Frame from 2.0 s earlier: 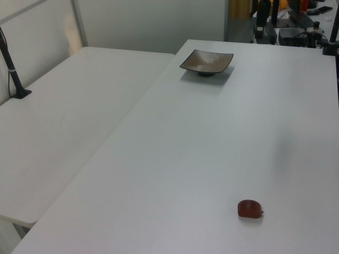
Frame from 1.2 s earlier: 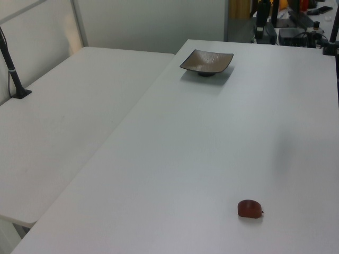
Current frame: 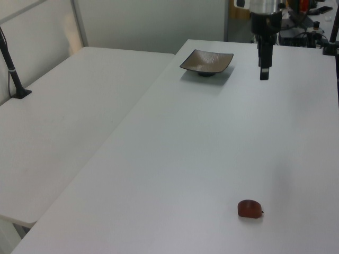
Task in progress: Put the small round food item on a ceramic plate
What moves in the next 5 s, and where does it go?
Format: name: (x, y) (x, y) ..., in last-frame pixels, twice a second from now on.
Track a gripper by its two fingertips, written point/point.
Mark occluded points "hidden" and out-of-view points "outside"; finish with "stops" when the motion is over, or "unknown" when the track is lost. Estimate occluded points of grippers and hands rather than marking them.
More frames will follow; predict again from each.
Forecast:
small reddish-brown food item: (250, 209) (250, 209) (250, 209) (250, 209) (250, 209) (250, 209) (250, 209) (250, 207) (247, 201) (237, 169) (229, 116)
gripper: (263, 67)/(264, 80) (274, 89)/(278, 104) (275, 122)/(277, 140) (264, 149)/(262, 167) (257, 173)/(255, 193) (256, 186)/(254, 208) (255, 193)/(255, 215) (252, 199)/(253, 216) (252, 205)/(252, 211) (239, 173)/(239, 177) (231, 119)/(230, 123)

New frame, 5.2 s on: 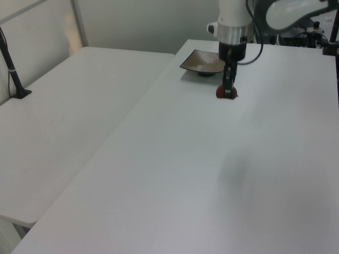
small reddish-brown food item: (227, 92) (231, 64) (232, 44) (218, 43) (208, 49) (205, 60) (203, 65) stops
gripper: (229, 94)/(229, 97) (233, 66)/(233, 69) (235, 45)/(234, 48) (220, 40)/(219, 42) (209, 49)/(208, 52) (207, 62)/(206, 65) (207, 63)/(204, 68) (209, 60)/(204, 69) (208, 39)/(201, 51) (230, 13)/(224, 24) (266, 4)/(262, 12)

